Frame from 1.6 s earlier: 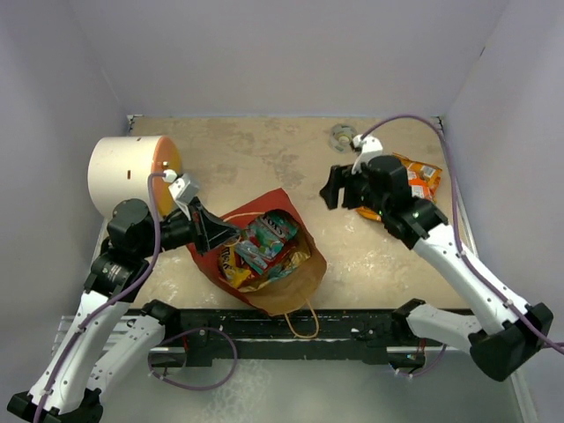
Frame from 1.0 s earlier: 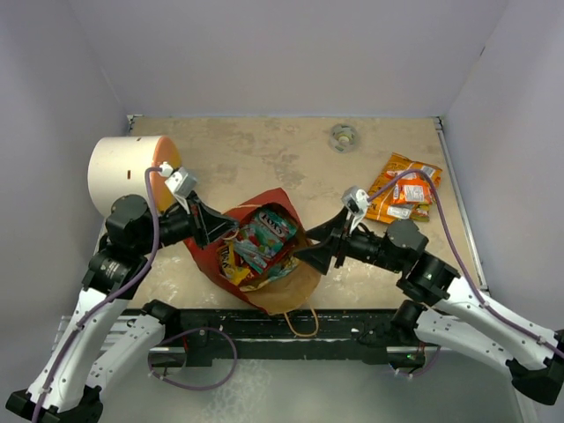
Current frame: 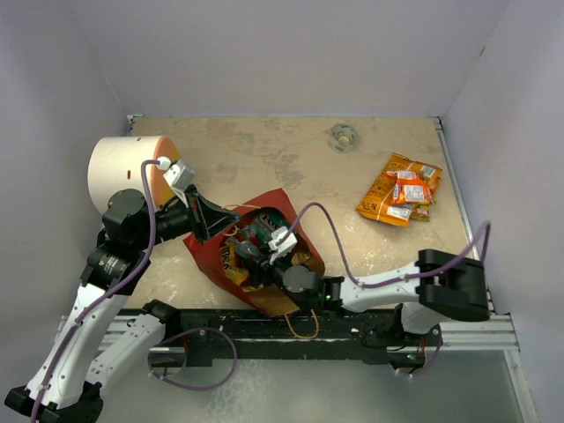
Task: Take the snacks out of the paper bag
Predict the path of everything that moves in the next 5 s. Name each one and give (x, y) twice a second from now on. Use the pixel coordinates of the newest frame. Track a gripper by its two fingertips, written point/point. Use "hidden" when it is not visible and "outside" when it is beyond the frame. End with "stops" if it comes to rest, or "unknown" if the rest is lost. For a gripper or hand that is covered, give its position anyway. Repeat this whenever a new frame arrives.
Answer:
red paper bag: (256, 252) (254, 252) (253, 252) (252, 251) (252, 250) (251, 250) (250, 250) (249, 246) (247, 242) (249, 242) (251, 244)
red Doritos bag: (256, 252) hidden hidden hidden hidden hidden (247, 251) (246, 248) stops
gold and teal chip bag: (268, 263) (267, 263) (266, 263) (264, 262) (263, 261) (261, 261) (259, 261) (258, 257) stops
robot's right gripper: (243, 259)/(259, 249) (223, 250)/(253, 241) (234, 242)/(247, 239) (252, 243)/(255, 242) (228, 239)/(255, 235) (259, 238)/(259, 238) (260, 238)/(272, 237) (253, 235)/(280, 235) (258, 230)/(259, 230) (251, 233)/(262, 232) (248, 253)/(270, 253)

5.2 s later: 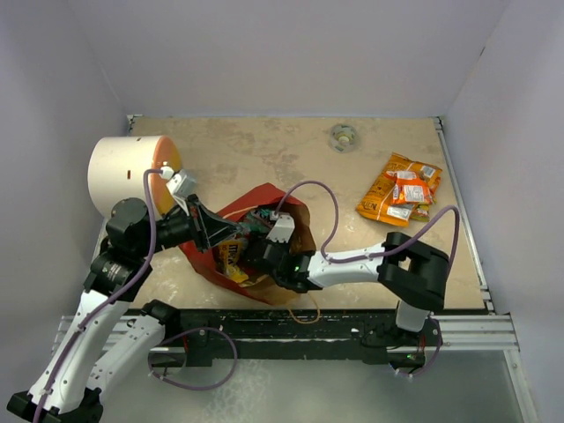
teal Fox's candy bag: (260, 233) (256, 230) (253, 228) (261, 233) (269, 239) (266, 240) (268, 233) (271, 226) (322, 196) (377, 164) (402, 169)
red Doritos bag: (247, 245) (243, 239) (241, 235) (243, 237) (244, 238) (244, 238) (242, 237) (241, 237) (242, 235) (245, 233) (249, 240)
gold and teal chip bag: (257, 255) (255, 249) (252, 245) hidden hidden hidden hidden hidden hidden (261, 239) (264, 246)
yellow M&M's packet: (233, 261) (233, 256) (233, 252) (236, 254) (240, 255) (245, 259) (244, 262) (242, 264) (242, 264) (242, 264) (244, 268)
robot's left gripper: (241, 225)/(241, 225) (241, 228)/(241, 228) (236, 228)/(236, 228) (235, 227)/(235, 227) (236, 229)/(236, 229) (236, 229)/(236, 229) (233, 228)/(233, 228) (230, 227)/(230, 227) (224, 224)/(224, 224) (225, 227)/(225, 227) (225, 231)/(225, 231)
robot's right gripper: (247, 250)/(268, 252) (252, 240)/(260, 243) (252, 235)/(252, 235) (272, 239)/(272, 239) (275, 248)/(290, 251) (265, 251)/(272, 253) (268, 240)/(268, 240) (279, 233)/(279, 233) (328, 216)/(328, 216) (381, 172)/(381, 172) (410, 170)/(410, 171)

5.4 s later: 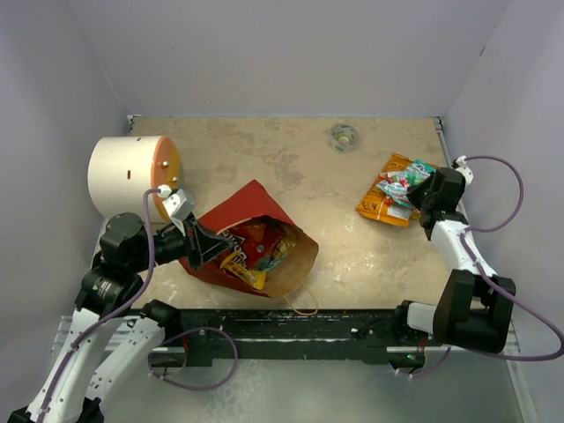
red paper bag: (254, 243) (254, 250) (255, 252) (253, 252) (251, 251) (251, 251) (252, 252) (251, 250) (248, 244) (240, 237) (234, 232)
red Doritos bag: (251, 244) (252, 251) (252, 252) (251, 251) (250, 250) (251, 249) (251, 250) (252, 251) (251, 247) (250, 240) (251, 230)
yellow M&M's packet: (243, 271) (242, 276) (242, 278) (241, 278) (241, 278) (241, 278) (239, 277) (240, 273) (244, 271) (243, 264) (250, 260)
robot's right gripper: (411, 189)/(411, 189) (409, 191)/(415, 196) (411, 189)/(432, 206) (355, 191)/(377, 193) (302, 249)/(312, 238) (257, 287)/(270, 283) (255, 268)/(265, 271) (260, 262)/(270, 267) (256, 244)/(265, 250) (248, 233)/(252, 237) (243, 208)/(243, 208)

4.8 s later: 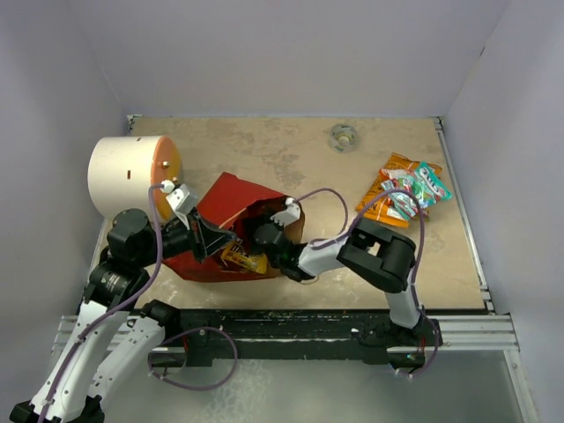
red paper bag: (235, 233) (231, 232) (231, 230) (231, 229) (232, 228) (231, 228) (232, 228) (233, 230) (235, 234) (237, 241) (239, 246)
red Doritos bag: (248, 234) (257, 222) (273, 220) (305, 234) (337, 247) (334, 261) (338, 267) (343, 266) stops
gold and teal chip bag: hidden (232, 243) (234, 238) (234, 233) (235, 229) (235, 228) (236, 229) (238, 231) (242, 236) (251, 248) (256, 255)
yellow M&M's packet: (244, 258) (261, 263) (255, 258) (253, 256) (252, 253) (252, 253) (253, 254) (254, 257) (255, 262) (256, 269) (256, 274)
robot's left gripper: (236, 234)/(236, 234) (228, 228)/(228, 228) (222, 225)/(222, 225) (214, 222)/(214, 222) (209, 221)/(209, 221) (210, 221)/(210, 221) (210, 221)/(210, 221) (213, 223)/(213, 223) (218, 225)/(218, 225) (240, 236)/(240, 236) (238, 236)/(238, 236)
robot's right gripper: (244, 219)/(244, 219) (253, 208)/(253, 208) (273, 206)/(273, 206) (338, 198)/(338, 198) (342, 230)/(342, 230) (354, 262)/(354, 262) (366, 258)/(366, 258) (368, 245)/(377, 254) (357, 217)/(378, 228) (280, 243)/(294, 236) (269, 251)/(282, 247)

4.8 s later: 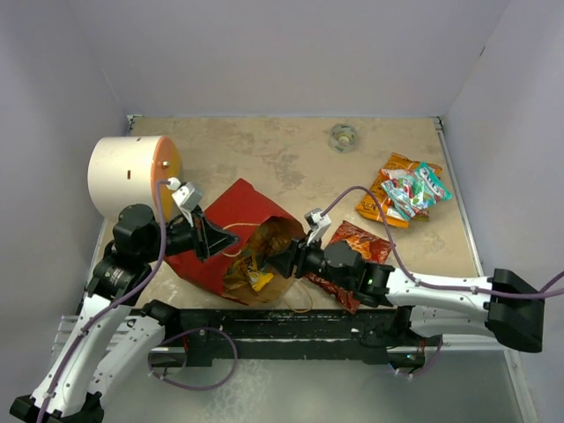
red paper bag: (239, 246) (239, 246) (233, 242) (225, 238) (220, 237) (218, 237) (219, 238) (218, 238) (215, 239) stops
gold and teal chip bag: (256, 256) (255, 255) (251, 250) (245, 244) (241, 240) stops
yellow M&M's packet: (256, 274) (256, 274) (255, 270) (252, 265) (247, 261) (246, 260) (249, 261) (249, 262) (247, 260) (243, 258) (241, 260)
robot's left gripper: (239, 236)/(239, 236) (238, 236)/(238, 236) (237, 237)/(237, 237) (236, 236)/(236, 236) (235, 235)/(235, 235) (227, 224)/(227, 224) (219, 215)/(219, 215) (222, 228)/(222, 228) (223, 230)/(223, 230) (223, 230)/(223, 230) (213, 219)/(213, 219)
robot's right gripper: (267, 258)/(277, 253) (274, 244)/(291, 241) (273, 231)/(291, 232) (254, 219)/(268, 220) (246, 207)/(251, 207) (242, 192)/(242, 192) (264, 220)/(266, 219) (249, 228)/(265, 226) (247, 225)/(263, 225) (232, 219)/(237, 219) (235, 204)/(235, 204)

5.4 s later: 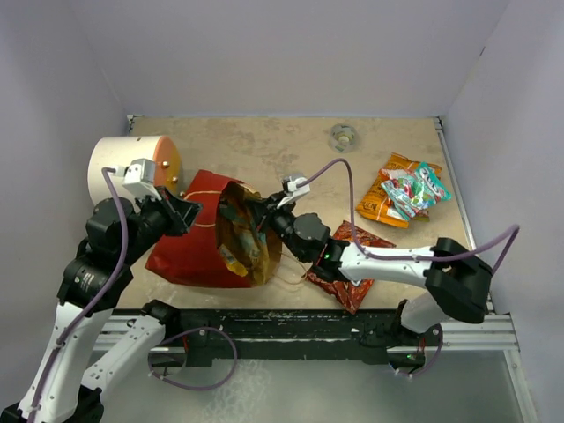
red paper bag: (213, 234) (211, 232) (213, 233) (214, 236) (213, 237) (211, 240) (208, 246) (215, 248) (226, 244) (218, 251) (218, 253)
gold and teal chip bag: (244, 233) (275, 233) (304, 237) (318, 244) (328, 252) (336, 252) stops
yellow M&M's packet: (233, 261) (233, 257) (231, 257) (228, 260) (228, 258) (227, 259) (227, 264) (239, 255) (246, 243) (239, 255) (237, 258)
small red snack packet: hidden hidden (220, 266) (216, 268) (216, 267) (215, 267) (215, 272) (231, 262) (240, 251) (233, 262) (230, 266)
robot's left gripper: (201, 204)/(201, 204) (198, 210)/(198, 210) (196, 217)/(196, 217) (194, 218)/(194, 218) (192, 219)/(192, 219) (192, 219)/(192, 219) (183, 189)/(183, 189) (208, 182)/(208, 182) (210, 185)/(210, 185) (207, 192)/(207, 192) (205, 196)/(205, 196)
robot's right gripper: (247, 198)/(247, 198) (277, 196)/(277, 196) (335, 196)/(335, 196) (323, 206)/(323, 206) (369, 240)/(369, 240) (380, 239)/(380, 240) (380, 231)/(390, 240) (349, 205)/(366, 211) (298, 232)/(313, 230) (271, 227)/(285, 218) (275, 224)/(277, 223)

